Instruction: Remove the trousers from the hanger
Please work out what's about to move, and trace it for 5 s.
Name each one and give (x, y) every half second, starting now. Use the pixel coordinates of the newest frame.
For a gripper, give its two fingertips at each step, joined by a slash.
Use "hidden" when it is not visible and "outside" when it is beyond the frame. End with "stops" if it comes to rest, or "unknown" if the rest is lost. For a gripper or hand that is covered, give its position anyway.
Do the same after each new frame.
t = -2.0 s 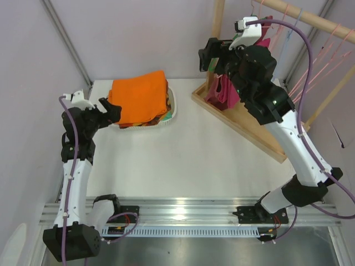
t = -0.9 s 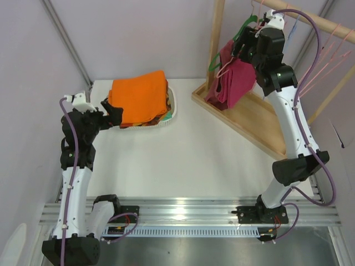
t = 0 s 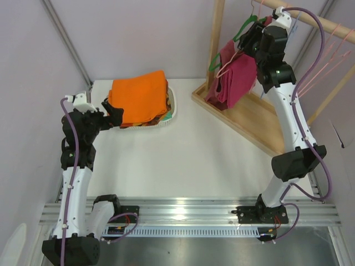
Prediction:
folded magenta trousers: (238, 78) (244, 74) (238, 70) (229, 81) (229, 84) (230, 78) (232, 79) (239, 82) (240, 85) (243, 96) (237, 107)
pink wire hanger: (244, 49) (250, 47) (246, 47) (238, 49) (235, 50) (235, 49) (241, 49) (248, 52) (251, 57) (253, 66) (252, 75)
wooden clothes rack: (272, 75) (272, 75) (272, 75) (264, 72) (255, 68) (252, 67) (251, 66) (251, 66) (251, 66) (256, 65) (257, 65)
robot's left gripper: (104, 113)/(122, 109) (104, 113)/(122, 110) (105, 113)/(123, 110) (107, 113)/(125, 110) (109, 112)/(126, 111) (124, 113)/(140, 114) (154, 82)/(172, 83) (168, 65)/(182, 65) (181, 51)/(192, 51) (190, 43)/(199, 43) (190, 45)/(206, 44)
robot's right gripper: (242, 37)/(252, 42) (248, 42)/(248, 42) (246, 41)/(246, 41) (238, 41)/(238, 41) (234, 43)/(234, 43) (235, 40)/(235, 40) (244, 39)/(244, 39) (250, 39)/(250, 39) (259, 42)/(259, 42) (257, 55)/(257, 55) (256, 64)/(256, 64)

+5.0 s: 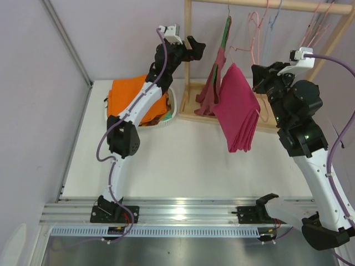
folded magenta trousers: (237, 108) (247, 116) (238, 121) (233, 127) (229, 130) (229, 129) (218, 130) (205, 128) (179, 136) (172, 131) (169, 130)
pink wire hanger: (252, 75) (257, 85) (253, 95) (246, 103) (240, 105) (237, 105) (226, 106) (213, 106) (183, 111) (173, 107) (168, 107)
robot's left gripper: (189, 45)/(205, 45) (167, 50)/(186, 51) (169, 71)/(175, 71) (187, 68)/(188, 67) (195, 56)/(197, 56) (195, 49)/(196, 49) (174, 58)/(186, 58) (139, 76)/(148, 72) (157, 89)/(163, 84) (161, 92)/(165, 86) (173, 88)/(177, 83)
robot's right gripper: (256, 65)/(256, 65) (263, 74)/(263, 74) (259, 82)/(259, 82) (256, 91)/(256, 91) (246, 96)/(246, 96) (241, 94)/(241, 94) (237, 96)/(237, 96) (220, 97)/(220, 97) (185, 102)/(185, 102) (179, 96)/(179, 96) (173, 98)/(173, 98)

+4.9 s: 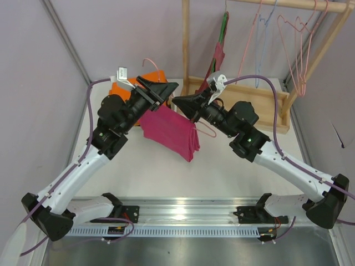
folded magenta trousers: (170, 130) (166, 129) (162, 125) (143, 125) (137, 131) (132, 133) (135, 130) (138, 130) (136, 129) (136, 126) (136, 122)
pink wire hanger: (169, 108) (167, 105) (159, 99) (143, 97) (136, 107) (134, 106) (135, 105) (135, 105) (133, 105) (132, 101) (131, 97)
robot's left gripper: (172, 89)/(177, 83) (175, 82)/(176, 81) (167, 79)/(167, 78) (149, 72)/(149, 72) (140, 88)/(141, 88) (137, 87)/(138, 86) (138, 84)/(139, 84) (136, 85)/(137, 83) (130, 88)/(139, 80) (133, 89)/(143, 81) (138, 88)/(140, 86)
robot's right gripper: (173, 98)/(173, 98) (174, 95)/(174, 95) (172, 102)/(185, 87) (182, 101)/(197, 89) (169, 113)/(181, 99) (159, 123)/(167, 112) (159, 122)/(163, 117) (160, 122)/(160, 122) (154, 123)/(154, 123) (152, 123)/(152, 123) (151, 121)/(151, 121)

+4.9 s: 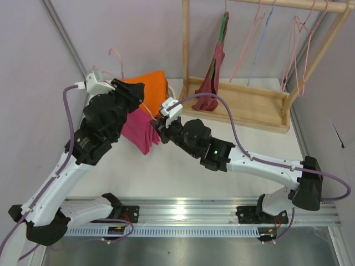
robot's left gripper: (137, 88)/(143, 84) (142, 89)/(142, 89) (139, 92)/(139, 92) (139, 89)/(139, 89) (139, 86)/(139, 86) (137, 86)/(137, 86) (134, 87)/(134, 87) (131, 88)/(131, 88) (130, 91)/(130, 91) stops
robot's right gripper: (151, 121)/(151, 121) (138, 123)/(149, 111) (158, 113)/(174, 96) (158, 140)/(170, 120) (145, 144)/(157, 124) (145, 136)/(157, 118) (138, 137)/(152, 119) (136, 133)/(152, 116) (139, 130)/(148, 120) (133, 136)/(146, 119) (133, 131)/(144, 117)

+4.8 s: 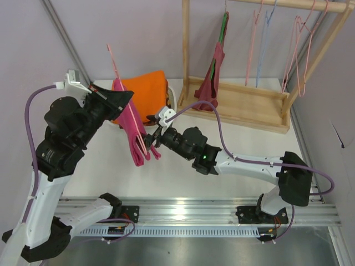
folded magenta trousers: (133, 123) (136, 123) (135, 122) (132, 114) (130, 99) (139, 76) (147, 64) (158, 54) (162, 55) (163, 62) (164, 65)
pink wire hanger: (127, 101) (126, 105) (125, 110) (120, 117) (114, 125) (109, 135) (106, 139) stops
robot's left gripper: (131, 92)/(131, 92) (134, 94)/(134, 94) (128, 101)/(128, 101) (121, 108)/(121, 108) (118, 118)/(118, 118) (114, 128)/(114, 128) (107, 132)/(107, 132) stops
robot's right gripper: (132, 133)/(146, 117) (138, 123)/(139, 122) (136, 116)/(138, 114) (134, 102)/(135, 101) (133, 79)/(135, 78) (139, 51)/(142, 50) (147, 46)/(149, 44) (154, 30)/(156, 28) (159, 37)/(160, 36) (159, 45)/(160, 43) (160, 47)/(161, 46)

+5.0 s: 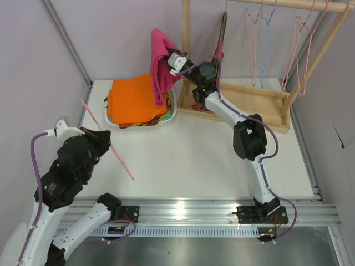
folded magenta trousers: (164, 65) (164, 59) (165, 63) (161, 70) (150, 79) (139, 87) (135, 92) (135, 97) stops
pink wire hanger: (107, 139) (108, 136) (108, 135) (107, 136) (105, 137) (101, 140) (98, 144) (101, 142) (110, 130) (114, 109) (118, 106)
robot's left gripper: (108, 131)/(108, 131) (110, 128)/(110, 128) (109, 128)/(109, 128) (109, 128)/(109, 128) (106, 129)/(106, 129) (101, 132)/(101, 132) (98, 136)/(98, 136) (101, 134)/(101, 134) (113, 126)/(113, 126) (117, 97)/(117, 97) (122, 104)/(122, 104)
robot's right gripper: (160, 47)/(161, 45) (161, 39)/(162, 37) (163, 47)/(163, 45) (160, 53)/(161, 52) (140, 76)/(140, 74) (124, 85)/(124, 83) (120, 98)/(120, 82) (130, 108)/(130, 86) (137, 80)/(149, 67) (147, 81)/(160, 78) (147, 84)/(160, 82)

